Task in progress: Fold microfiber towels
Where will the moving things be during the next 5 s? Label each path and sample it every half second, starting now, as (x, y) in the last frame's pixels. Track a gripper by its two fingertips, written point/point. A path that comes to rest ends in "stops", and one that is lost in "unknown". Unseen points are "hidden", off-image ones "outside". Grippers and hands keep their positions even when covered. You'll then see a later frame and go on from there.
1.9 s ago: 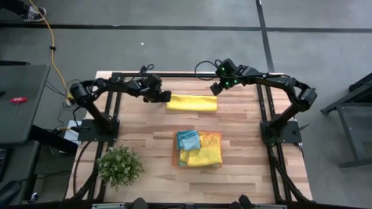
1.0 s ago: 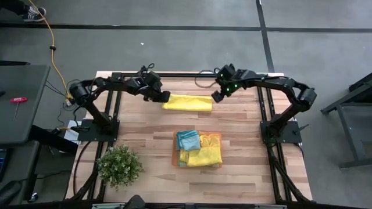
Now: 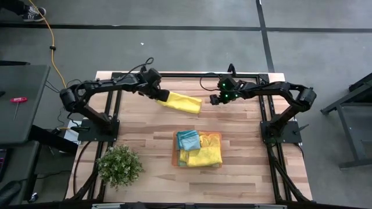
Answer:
yellow microfiber towel: (180, 102) (194, 103) (193, 103) (188, 103) (189, 103) (193, 104) (196, 104) stops
robot's left gripper: (161, 98)/(161, 98) (180, 99)/(180, 99) (171, 102)/(171, 102) (170, 98)/(170, 98) (171, 97)/(171, 97) (177, 100)/(177, 100) (186, 97)/(186, 97) (195, 104)/(195, 104) (199, 104)/(200, 105) stops
robot's right gripper: (210, 102)/(216, 101) (212, 106)/(218, 104) (215, 104)/(221, 102) (215, 108)/(221, 107) (213, 113)/(213, 113) (211, 111)/(211, 111) (209, 111)/(209, 111) stops

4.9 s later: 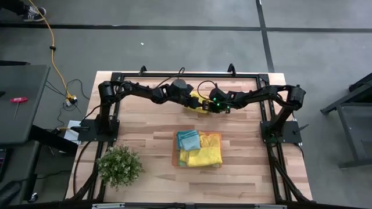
yellow microfiber towel: (198, 103) (196, 102) (196, 102) (196, 102) (197, 101) (202, 96) (206, 92) (201, 105) (196, 118) (191, 132) (190, 150)
robot's left gripper: (200, 104)/(203, 105) (190, 88)/(192, 90) (177, 80)/(179, 82) (173, 82)/(176, 84) (174, 83)/(176, 85) (172, 81)/(175, 83) (168, 73)/(171, 75) (168, 73)/(171, 75) (170, 76)/(172, 78) (175, 87)/(175, 88) (180, 103)/(180, 105)
robot's right gripper: (208, 111)/(208, 111) (216, 108)/(216, 108) (215, 109)/(218, 111) (205, 104)/(210, 106) (198, 104)/(205, 106) (205, 102)/(206, 102) (210, 91)/(210, 91) (202, 107)/(202, 107) (195, 126)/(195, 126) (199, 134)/(199, 134) (198, 154)/(198, 154)

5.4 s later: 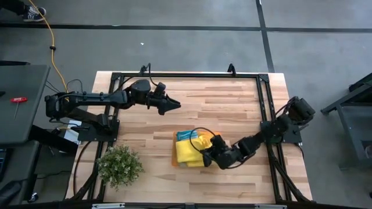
robot's left gripper: (180, 104)/(181, 106) (179, 102)/(180, 104) (178, 97)/(179, 99) (161, 70)/(162, 76) (150, 77)/(150, 77) (156, 93)/(156, 93) (152, 105)/(152, 105) stops
robot's right gripper: (200, 150)/(200, 150) (203, 148)/(207, 146) (213, 134)/(218, 130) (217, 114)/(220, 111) (225, 101)/(225, 101) (227, 94)/(227, 94) (229, 96)/(229, 96) (237, 98)/(237, 98) (238, 111)/(238, 111) (233, 116)/(233, 116) (232, 115)/(232, 115)

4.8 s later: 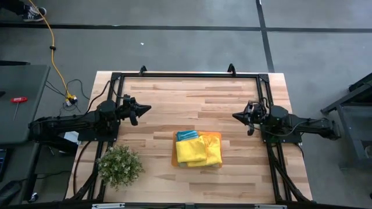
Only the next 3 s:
robot's left gripper: (152, 107)/(152, 107) (151, 109)/(151, 109) (147, 119)/(147, 119) (145, 128)/(145, 128) stops

